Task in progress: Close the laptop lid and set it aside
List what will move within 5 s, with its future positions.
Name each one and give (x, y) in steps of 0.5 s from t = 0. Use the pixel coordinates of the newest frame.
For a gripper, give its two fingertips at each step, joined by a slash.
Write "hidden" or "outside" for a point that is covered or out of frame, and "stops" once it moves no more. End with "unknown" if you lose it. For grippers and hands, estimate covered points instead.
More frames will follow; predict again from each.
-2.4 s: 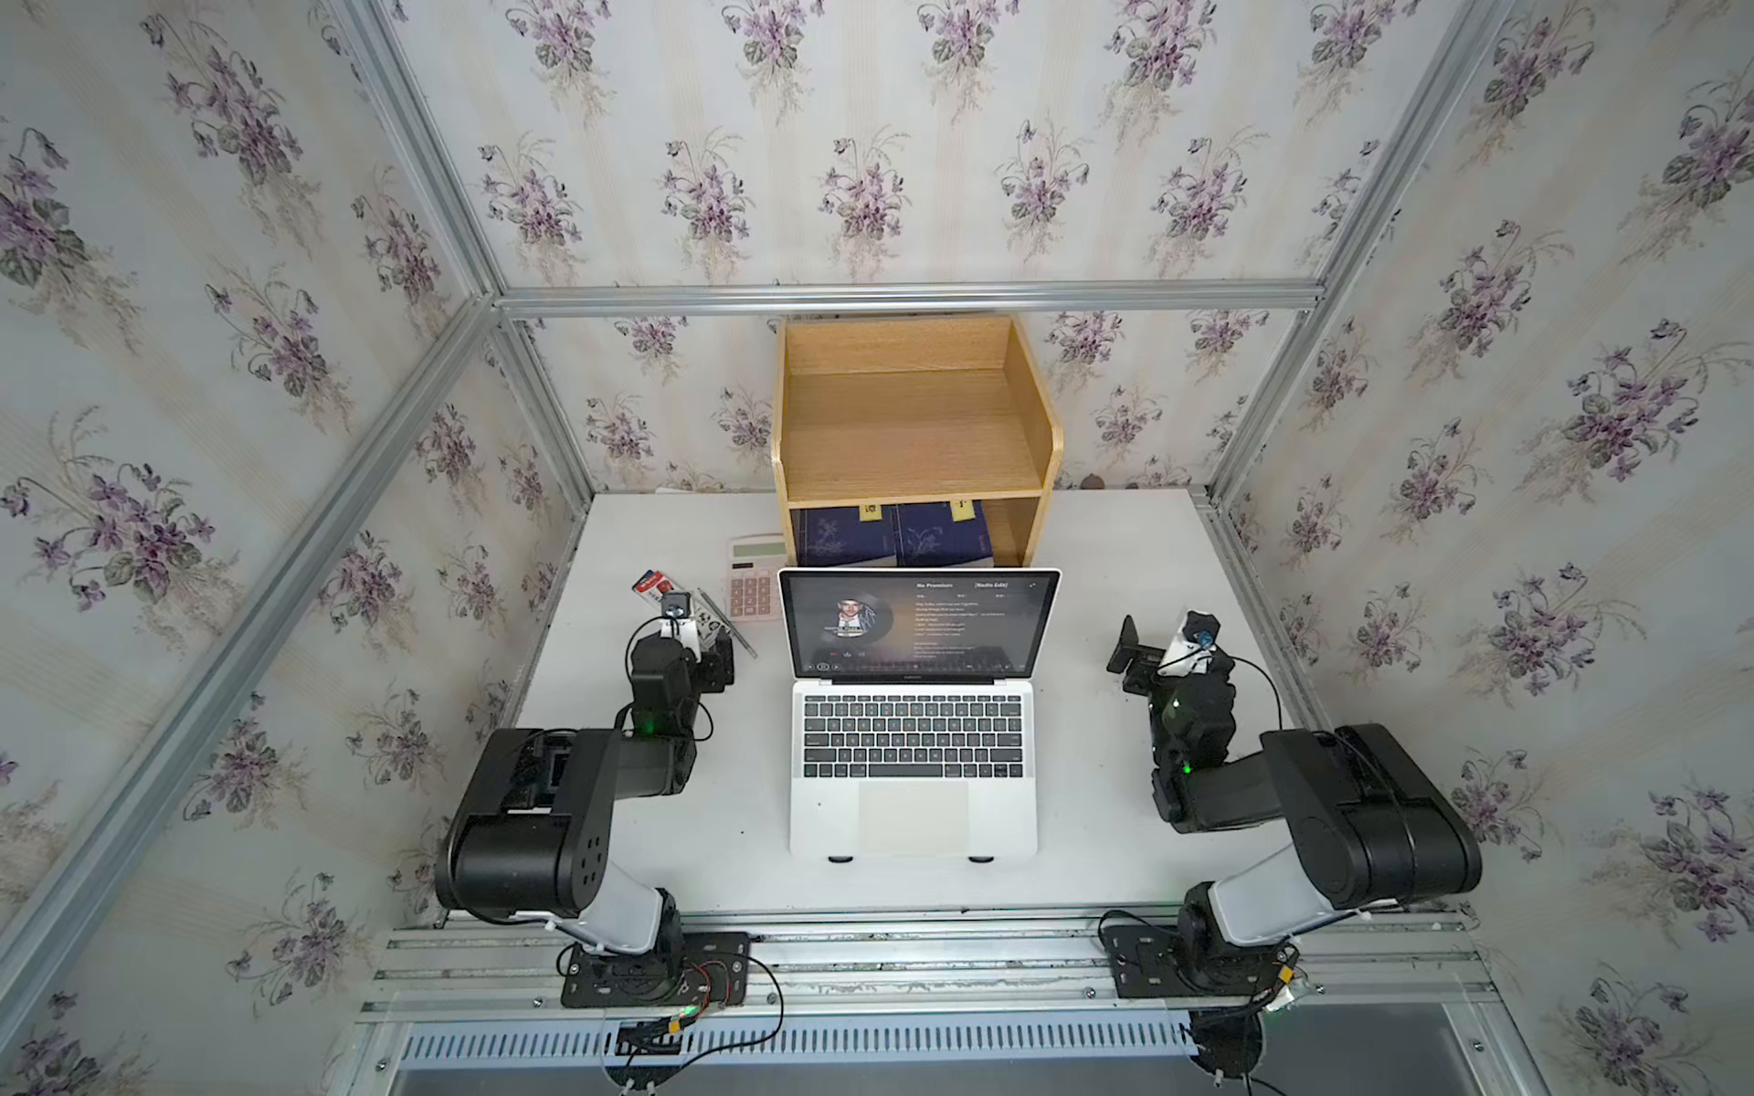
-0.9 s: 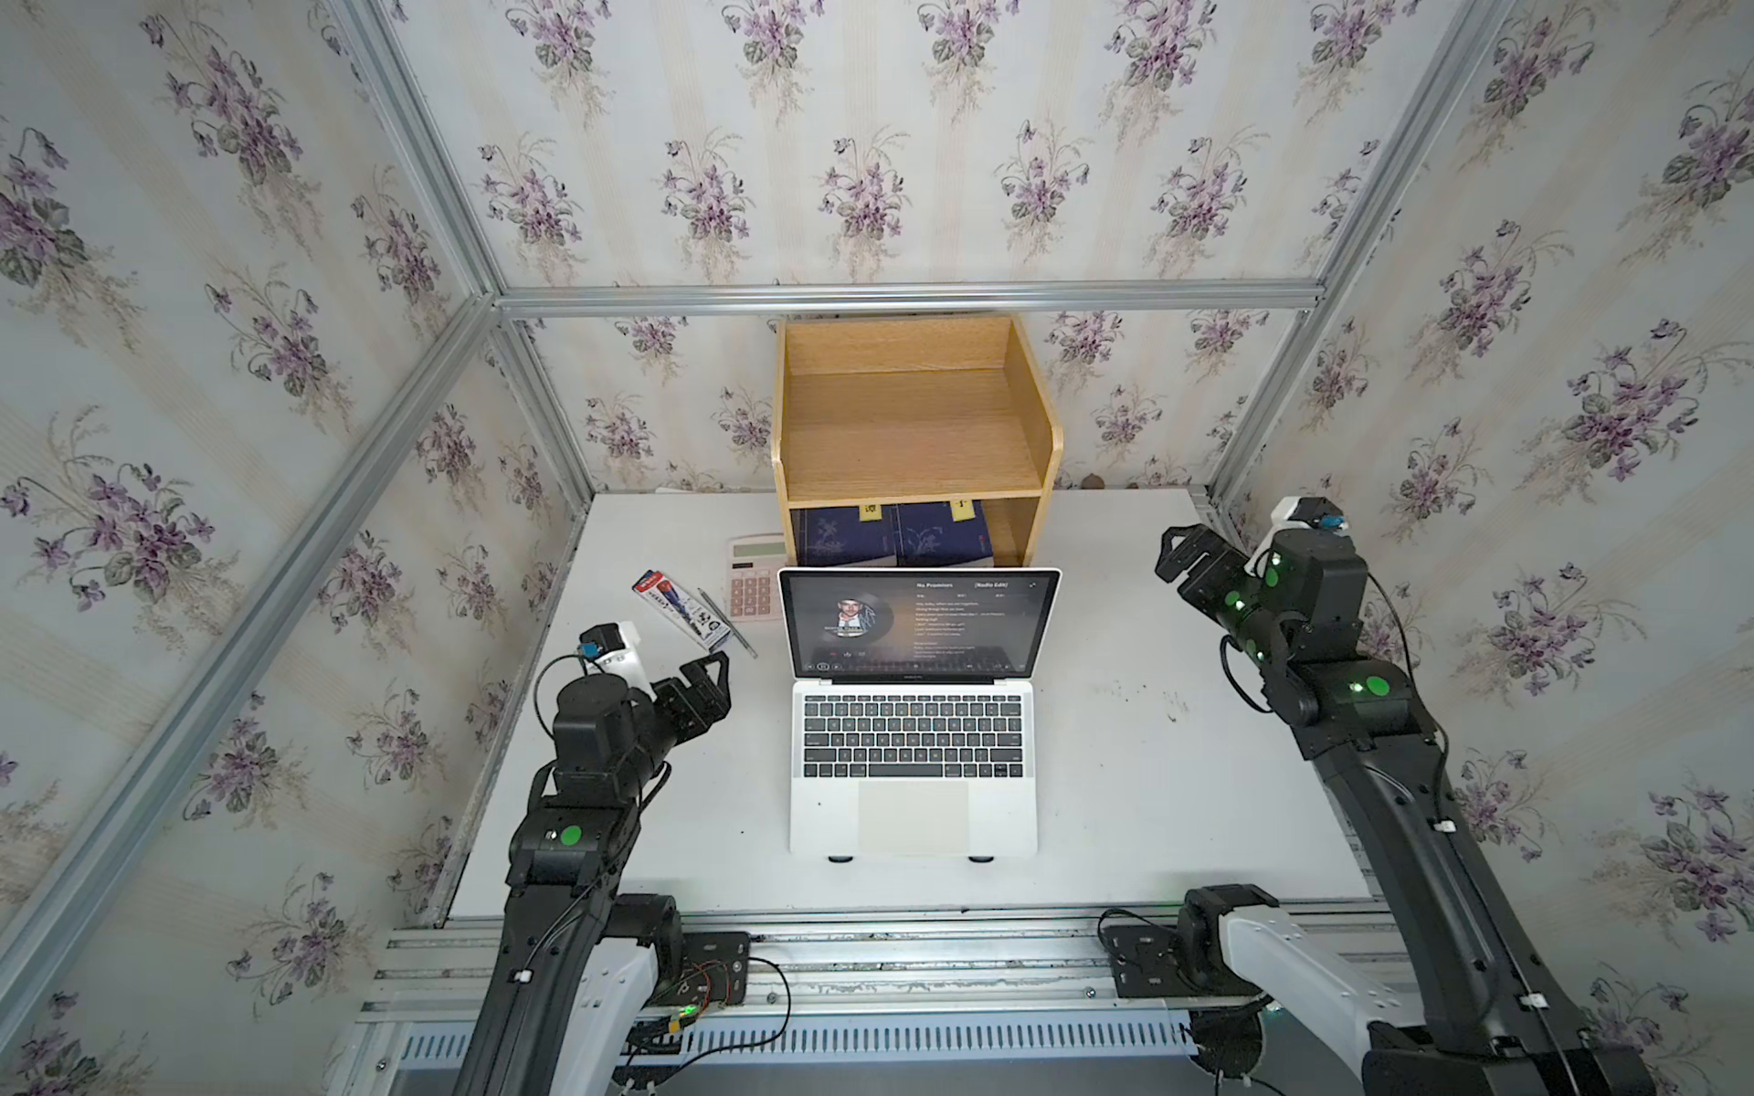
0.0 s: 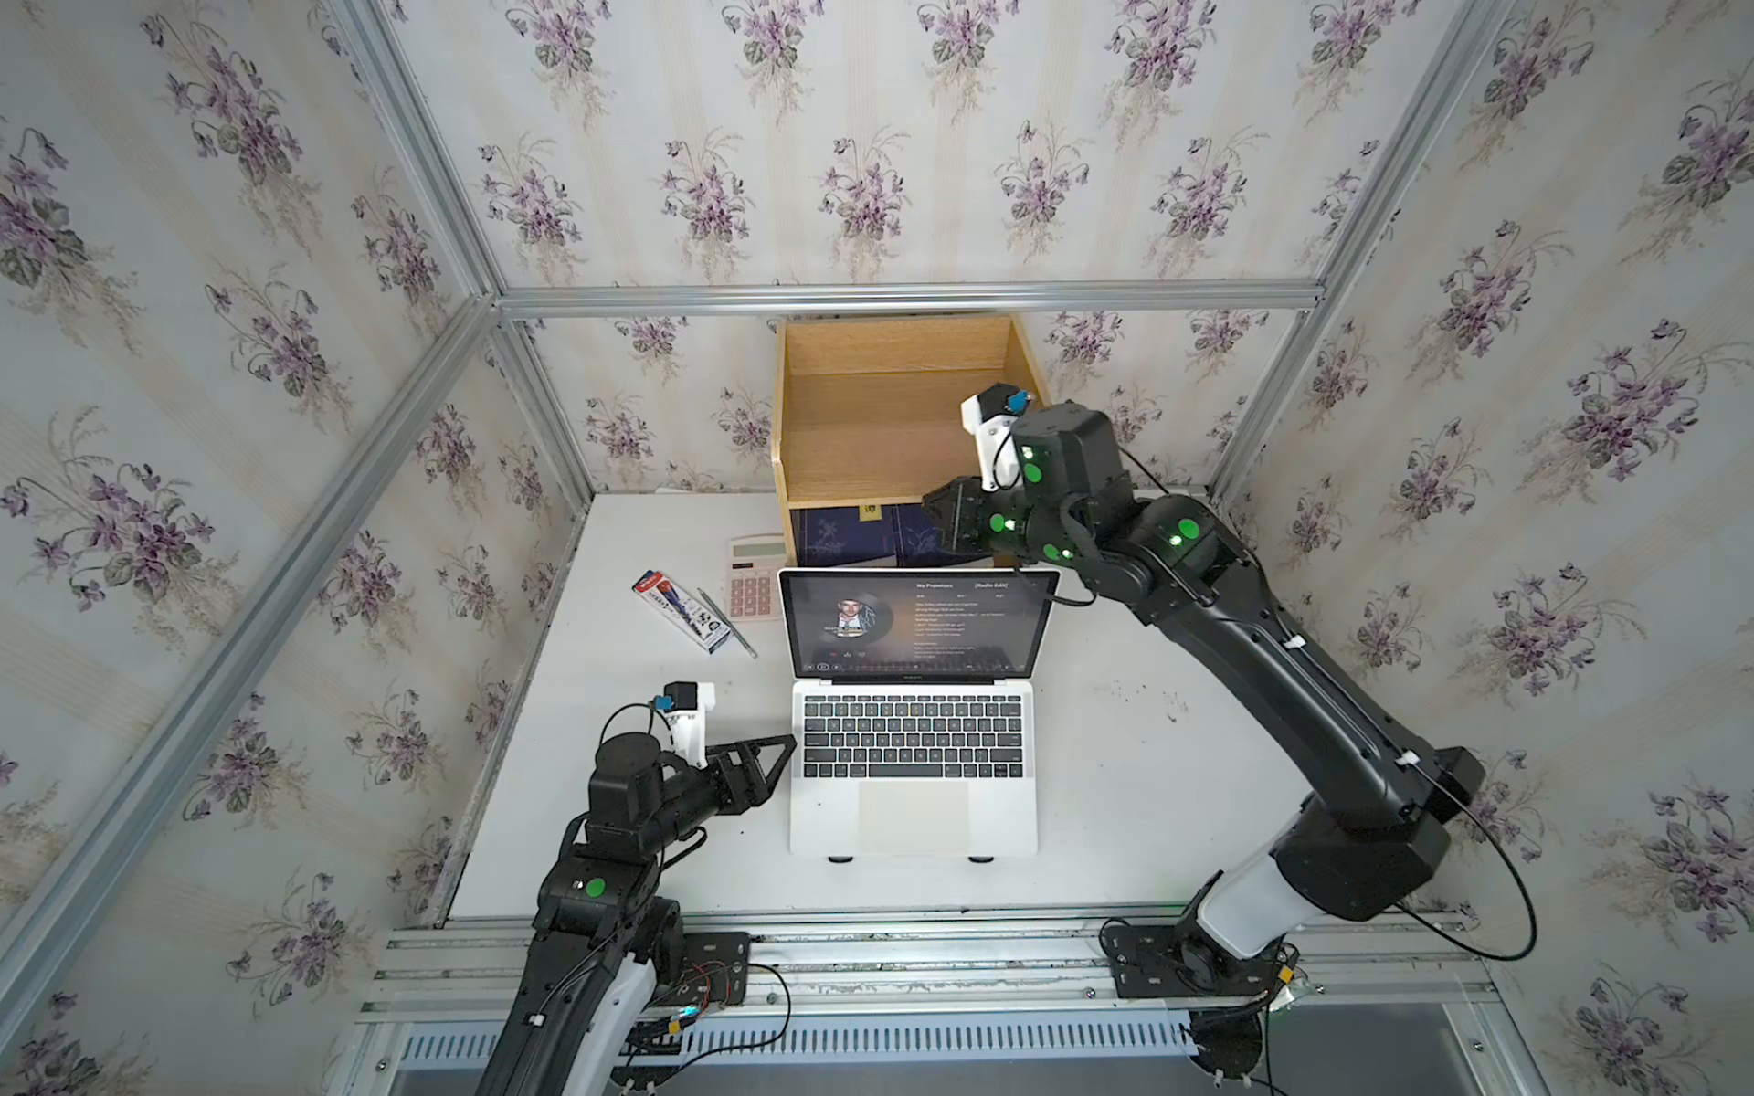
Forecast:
silver laptop: (915, 707) (916, 725) (917, 743) (918, 762) (914, 766) (913, 767) (911, 768) stops
left gripper: (792, 740)/(795, 737) (763, 731)/(767, 726) (734, 722)/(740, 715) (704, 712)/(712, 704) (765, 736)/(767, 730) (794, 746)/(795, 741) (801, 749)/(804, 743) stops
right gripper: (926, 512)/(924, 496) (914, 581)/(912, 564) (903, 649)/(900, 631) (891, 718)/(888, 699) (904, 741)/(900, 724) (946, 744)/(957, 728) (993, 737)/(1024, 724) (985, 751)/(1006, 743) (976, 764)/(988, 762) stops

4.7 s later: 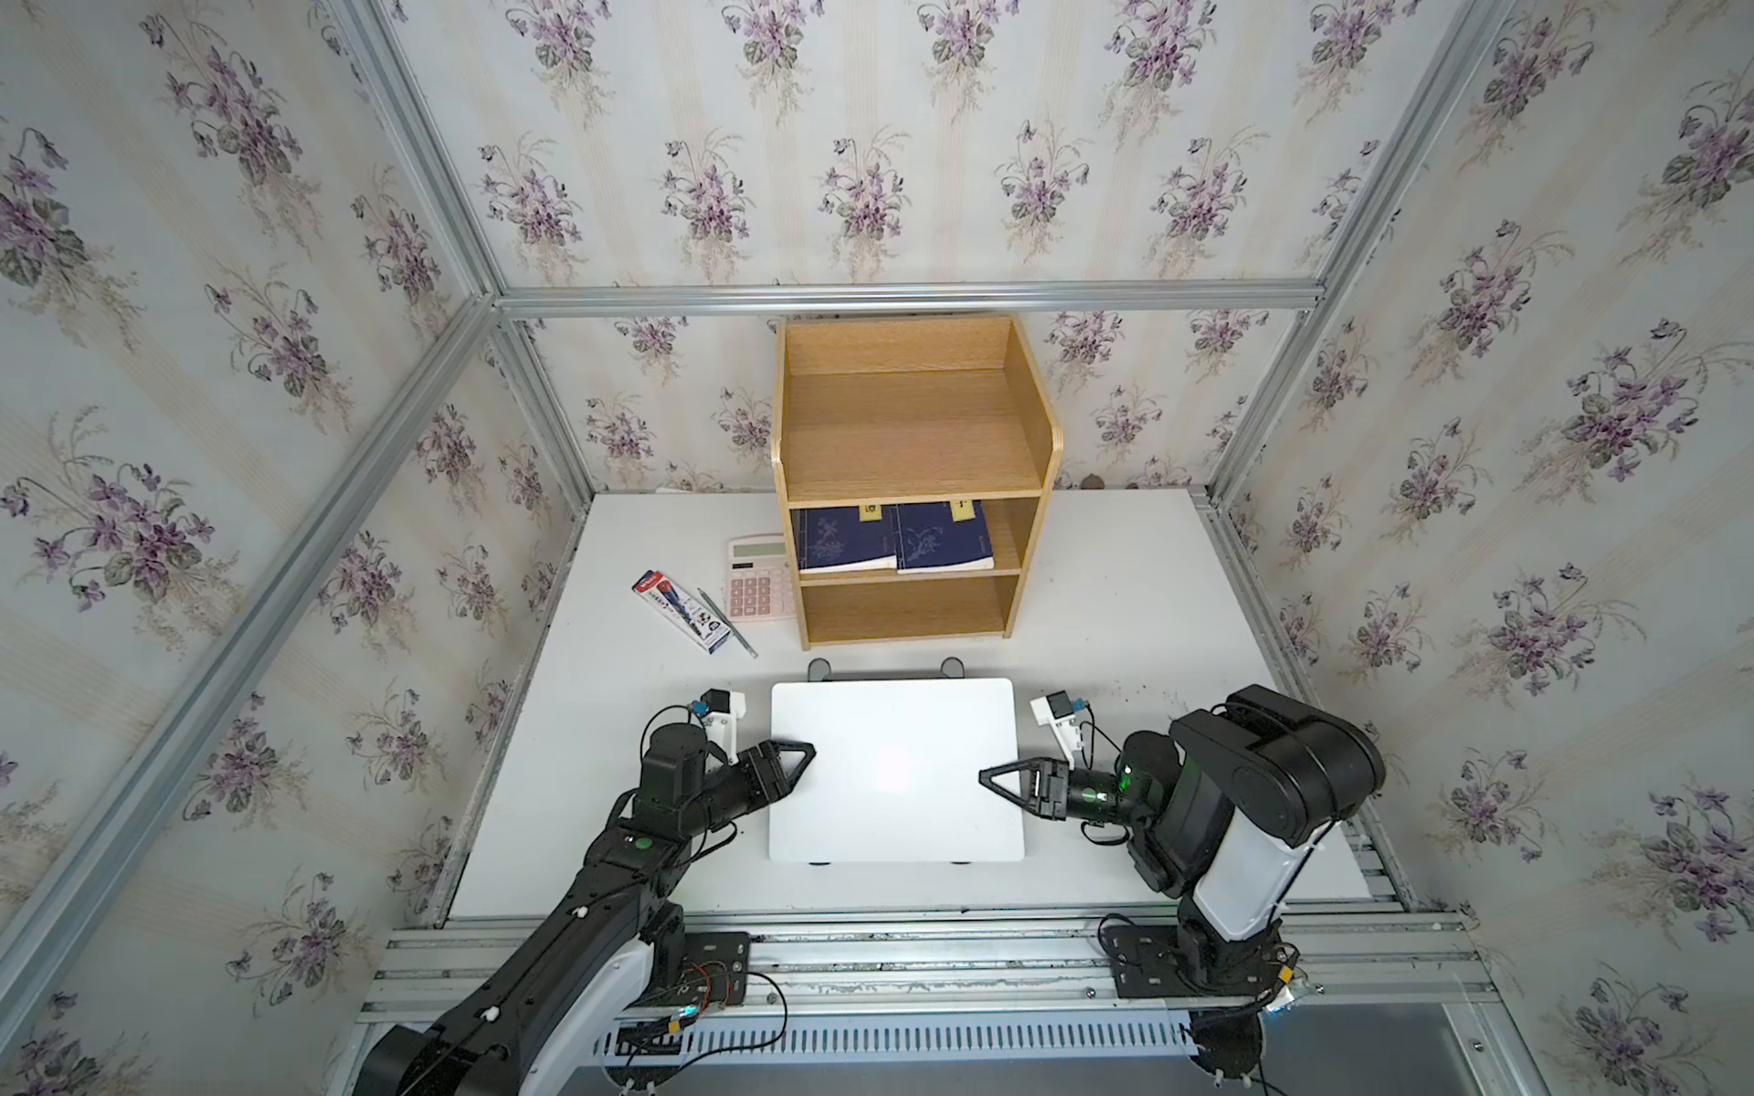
silver laptop: (896, 770) (899, 764) (910, 751) (938, 716) (1020, 625) (1084, 432) (988, 372) (955, 414) (934, 433) (904, 460) (893, 463)
left gripper: (811, 753)/(814, 745) (811, 753)/(817, 745) (792, 734)/(798, 723) (756, 705)/(770, 695) (716, 698)/(759, 704) (729, 702)/(767, 710) (728, 695)/(766, 699) stops
right gripper: (978, 775)/(984, 775) (970, 759)/(978, 762) (991, 746)/(998, 750) (1033, 721)/(1038, 727) (1107, 648)/(1112, 657) (1166, 508)/(1170, 519) (1049, 442)/(1053, 453) (976, 465)/(979, 476) (943, 476)/(946, 486) (910, 493)/(913, 501) (896, 482)/(899, 490)

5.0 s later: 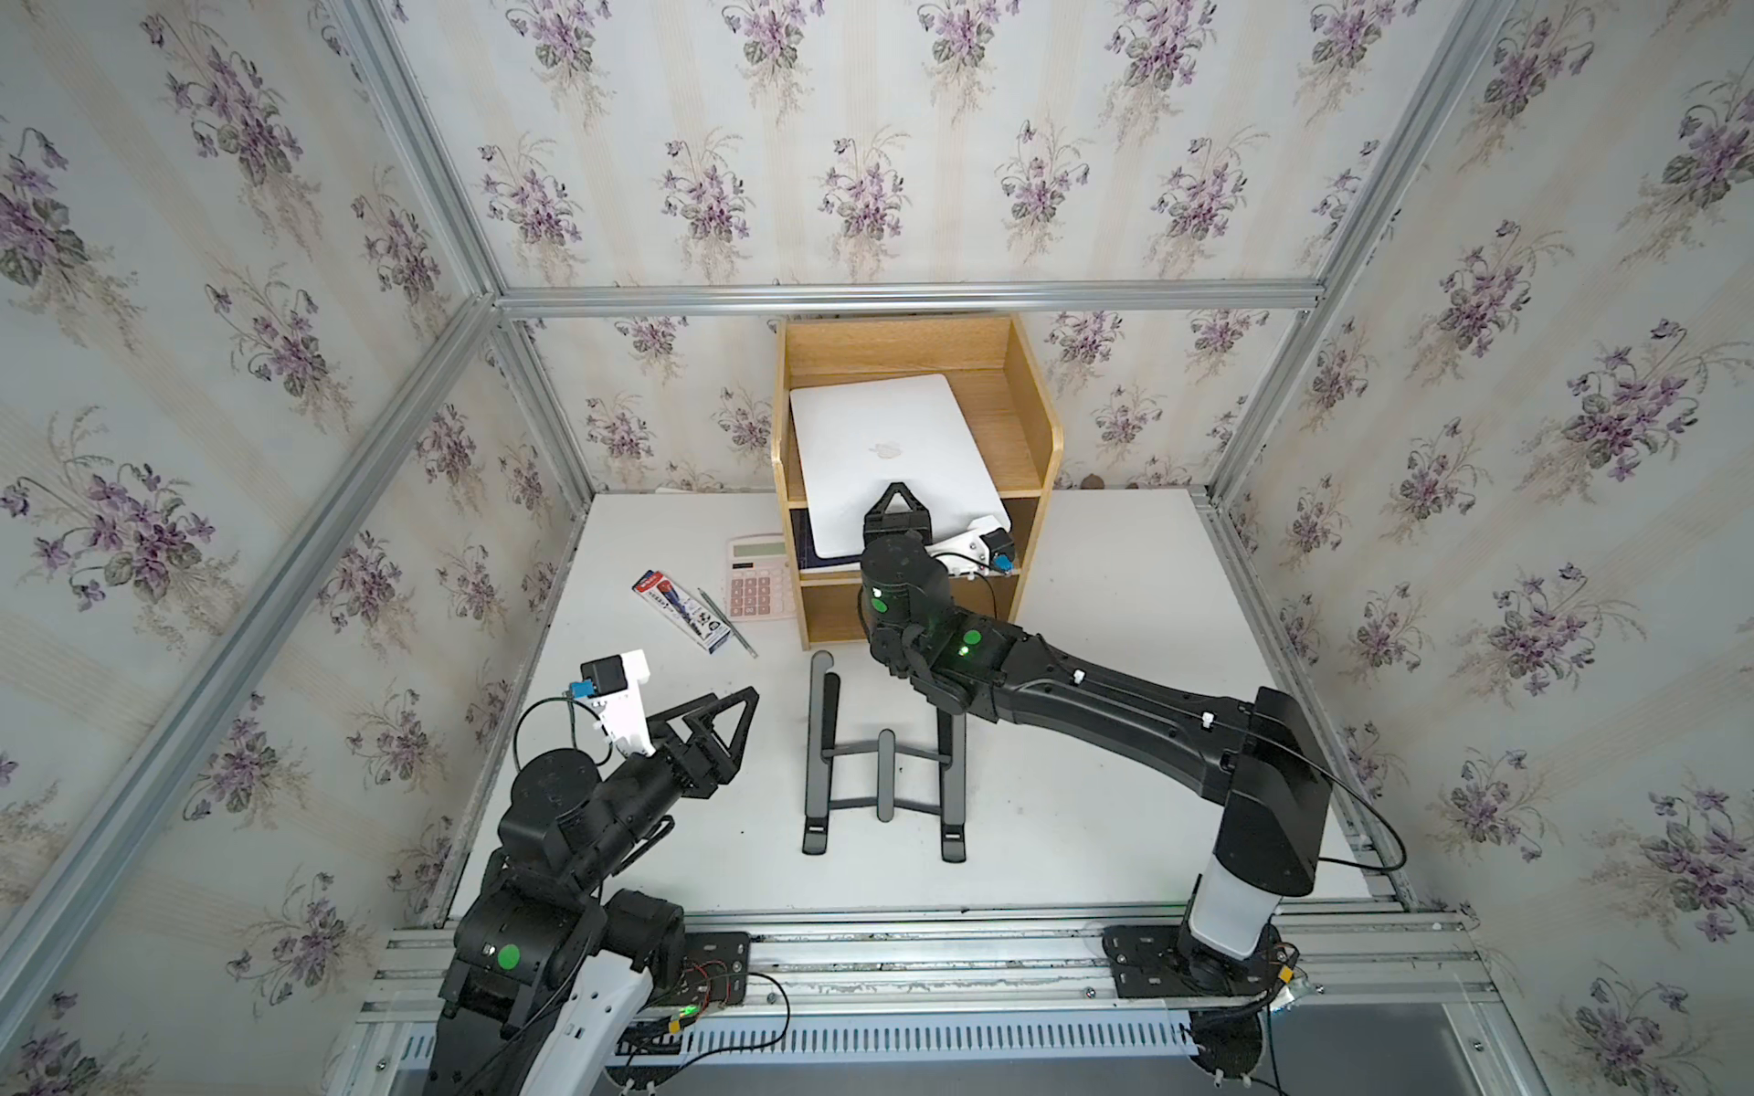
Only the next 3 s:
left gripper: (715, 696)/(757, 690) (712, 696)/(754, 685) (707, 696)/(751, 682) (672, 685)/(743, 669) (636, 673)/(735, 655) (613, 665)/(721, 645) (620, 653)/(716, 639)
right gripper: (896, 482)/(899, 490) (863, 449)/(866, 458) (874, 452)/(877, 485) (978, 522)/(1016, 551) (1082, 591)/(1156, 617) (1126, 623)/(1211, 645) (1125, 619)/(1211, 640)

